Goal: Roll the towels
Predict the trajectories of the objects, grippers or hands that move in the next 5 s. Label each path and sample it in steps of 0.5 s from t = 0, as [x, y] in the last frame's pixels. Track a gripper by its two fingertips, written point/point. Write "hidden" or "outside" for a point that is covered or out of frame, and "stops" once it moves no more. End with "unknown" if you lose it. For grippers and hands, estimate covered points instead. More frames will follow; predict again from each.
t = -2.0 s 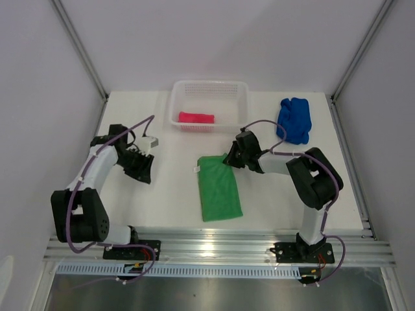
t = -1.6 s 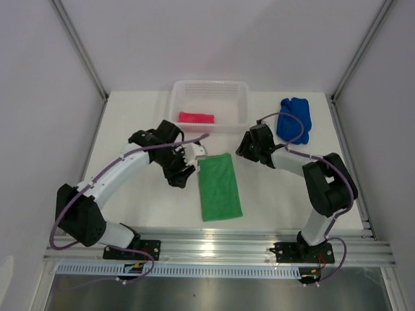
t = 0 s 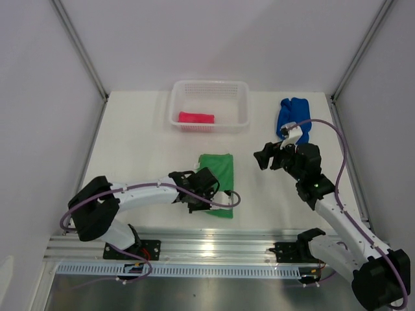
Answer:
green towel: [216, 185] [215, 181] [213, 179] [211, 184] [208, 190] [205, 196] [206, 195] [207, 193] stops
robot's left gripper: [202, 209]/[202, 209] [200, 194]/[200, 194] [200, 195]/[200, 195] [196, 199]/[196, 199] [189, 212]/[189, 213] [192, 191]/[192, 193] [195, 181]/[196, 183] [196, 181]/[198, 184] [197, 169]/[201, 176] [199, 166]/[200, 168] [198, 177]/[199, 179]
robot's right gripper: [254, 153]/[270, 148] [233, 195]/[240, 177] [225, 210]/[228, 194] [226, 205]/[226, 204] [221, 215]/[221, 215] [224, 191]/[224, 190] [227, 184]/[227, 184] [228, 182]/[232, 178] [227, 176]/[234, 172] [219, 175]/[221, 175] [220, 177]/[222, 177]

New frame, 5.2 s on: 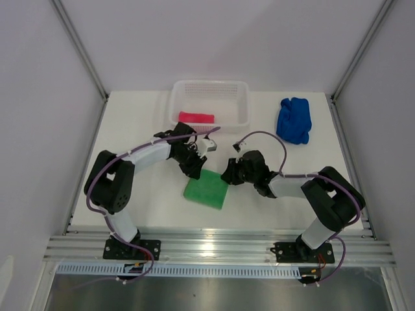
robot's left gripper: [197, 175]/[199, 178] [194, 154]/[197, 160] [168, 171]/[174, 179] [162, 180]/[169, 190] [172, 185]/[175, 197] [190, 181]/[188, 198] [198, 179]/[193, 199] [172, 119]/[182, 141] [197, 162]/[200, 184] [199, 188]/[195, 210] [200, 192]/[199, 195]
robot's right gripper: [222, 176]/[225, 175] [212, 178]/[220, 168] [213, 207]/[221, 185] [216, 215]/[221, 194] [215, 206]/[219, 194] [216, 202]/[219, 195] [217, 212]/[226, 192] [219, 170]/[238, 151] [239, 161]/[259, 149] [240, 170]/[259, 161] [240, 174]/[259, 165]

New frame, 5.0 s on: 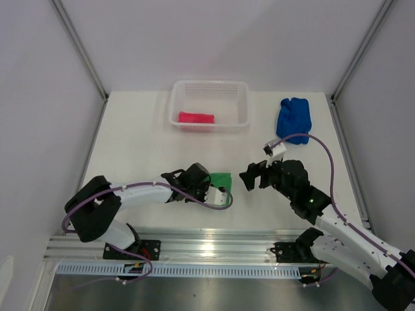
green towel: [211, 189] [206, 194] [205, 196] [205, 198] [207, 198] [208, 198] [208, 204] [210, 202] [207, 205] [207, 208] [207, 204]
robot's left gripper: [200, 192]/[199, 196] [193, 198]/[192, 199] [192, 202]/[192, 203] [193, 202]/[192, 205] [194, 192]/[193, 204] [194, 197]/[194, 203] [191, 208]/[191, 209] [194, 197]/[197, 203] [192, 205]/[192, 205] [192, 201]/[193, 204] [192, 197]/[194, 204]
robot's right gripper: [240, 174]/[259, 165] [227, 195]/[239, 178] [213, 214]/[222, 194] [212, 208]/[216, 199] [216, 207]/[217, 205] [218, 205]/[219, 203] [215, 214]/[216, 213] [220, 208]/[221, 207] [216, 214]/[217, 213] [217, 211]/[218, 210] [217, 207]/[218, 207]

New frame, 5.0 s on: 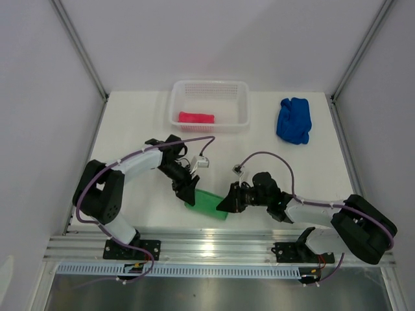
robot's left gripper: [192, 197]/[194, 204] [190, 207]/[190, 207] [189, 197]/[192, 202] [196, 178]/[197, 193] [207, 192]/[203, 208] [210, 194]/[204, 211] stops
robot's right gripper: [217, 207]/[218, 206] [216, 210]/[217, 210] [220, 207]/[221, 207] [219, 205]/[220, 205] [220, 199]/[221, 200] [220, 199]/[221, 200] [220, 193]/[226, 195] [231, 178]/[233, 179] [223, 189]/[223, 189] [221, 195]/[221, 195] [219, 196]/[219, 196]

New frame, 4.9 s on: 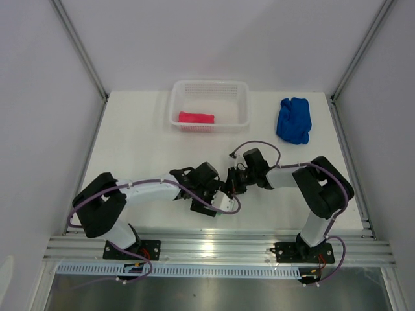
green towel: [210, 199] [210, 199] [208, 198] [203, 193] [202, 191] [202, 190] [201, 190] [201, 191] [200, 193] [200, 194] [202, 196]
robot's left gripper: [212, 191]/[206, 209] [211, 195]/[208, 204] [211, 195]/[209, 201] [204, 192]/[204, 198] [203, 190]/[204, 196] [203, 190]/[204, 196] [203, 190]/[204, 196] [203, 191]/[204, 196] [203, 191]/[204, 199] [201, 192]/[200, 207] [204, 193]/[203, 199]
robot's right gripper: [220, 196]/[220, 196] [216, 197]/[216, 197] [229, 188]/[232, 189] [241, 184]/[249, 180] [220, 209]/[226, 194] [213, 200]/[225, 181] [211, 200]/[222, 180] [209, 202]/[218, 182] [211, 198]/[216, 189] [214, 198]/[216, 194] [217, 203]/[223, 194]

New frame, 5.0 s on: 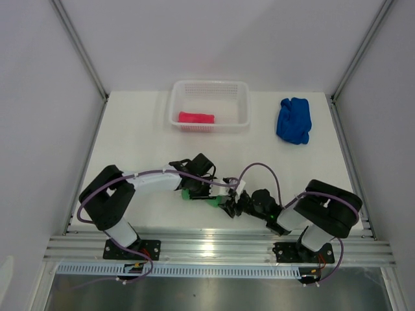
green towel: [202, 196] [203, 194] [203, 175] [204, 135] [202, 98] [199, 95] [195, 106] [191, 111] stops
robot's left gripper: [204, 193]/[203, 199] [204, 191]/[205, 198] [204, 176]/[206, 182] [204, 130]/[208, 137] [200, 85]/[203, 91] [198, 95]/[198, 102] [198, 102]/[197, 109] [192, 104]/[193, 114] [191, 107]/[192, 120] [191, 107]/[193, 120] [192, 103]/[194, 113]
robot's right gripper: [218, 204]/[223, 194] [236, 187]/[247, 177] [252, 179]/[266, 172] [254, 176]/[269, 170] [247, 161]/[260, 152] [238, 140]/[251, 132] [238, 129]/[252, 122] [236, 119]/[251, 112] [239, 122]/[253, 115] [244, 120]/[259, 113] [249, 118]/[265, 111]

